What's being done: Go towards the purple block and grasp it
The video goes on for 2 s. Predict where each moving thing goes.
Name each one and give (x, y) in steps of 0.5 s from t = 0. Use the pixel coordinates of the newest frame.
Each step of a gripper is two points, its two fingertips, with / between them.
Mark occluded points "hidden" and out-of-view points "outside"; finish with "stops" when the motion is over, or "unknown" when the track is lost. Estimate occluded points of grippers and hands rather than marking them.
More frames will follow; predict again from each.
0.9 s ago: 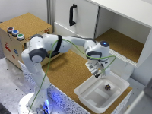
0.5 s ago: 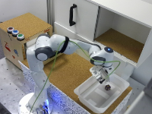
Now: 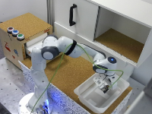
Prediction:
gripper: (110, 88)/(105, 81) (111, 89)/(105, 82) (112, 87)/(107, 81) (112, 89)/(107, 83) (110, 87)/(108, 84)

